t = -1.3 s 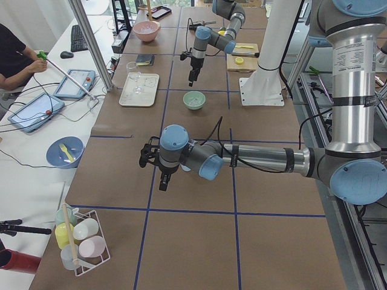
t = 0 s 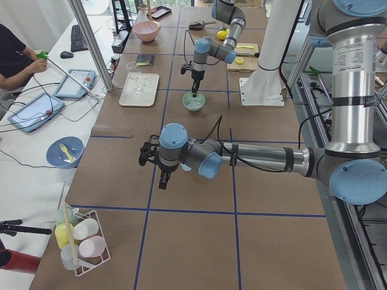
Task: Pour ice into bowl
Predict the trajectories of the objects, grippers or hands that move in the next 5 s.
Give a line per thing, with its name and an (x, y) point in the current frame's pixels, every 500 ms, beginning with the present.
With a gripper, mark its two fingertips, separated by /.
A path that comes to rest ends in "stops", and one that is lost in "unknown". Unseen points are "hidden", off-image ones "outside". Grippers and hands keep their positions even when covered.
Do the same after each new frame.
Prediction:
green bowl: (193, 101) (194, 95) (193, 76) (192, 55) (193, 41) (197, 38) (198, 39) stops
robot's left gripper: (163, 185)/(169, 166) (165, 185)/(170, 166) (165, 185)/(171, 166) (164, 184)/(170, 165) (163, 183)/(168, 164) (162, 182)/(167, 164) (162, 182)/(168, 163) (162, 181)/(168, 163) (162, 181)/(168, 162) (163, 184)/(169, 165) (163, 199)/(170, 180)
robot's right gripper: (194, 99)/(195, 97) (195, 91)/(196, 91) (191, 75)/(192, 74) (188, 52)/(188, 51) (193, 37)/(193, 37) (196, 35)/(196, 35) (197, 36)/(197, 36) (196, 38)/(196, 38) (196, 39)/(195, 36) (192, 28)/(191, 23) (191, 12)/(189, 7)

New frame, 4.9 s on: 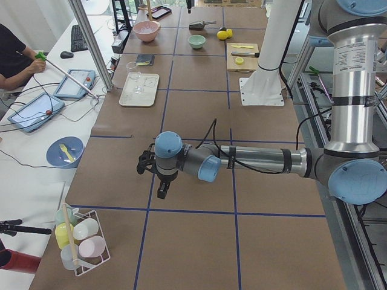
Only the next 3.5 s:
robot's left gripper: (164, 195)/(170, 176) (162, 209)/(168, 187) (164, 209)/(169, 185) (168, 201)/(173, 180) (172, 206)/(176, 185) stops
robot's right gripper: (190, 14)/(189, 9) (194, 7)/(193, 4) (194, 7)/(192, 3) (193, 10)/(191, 5) stops

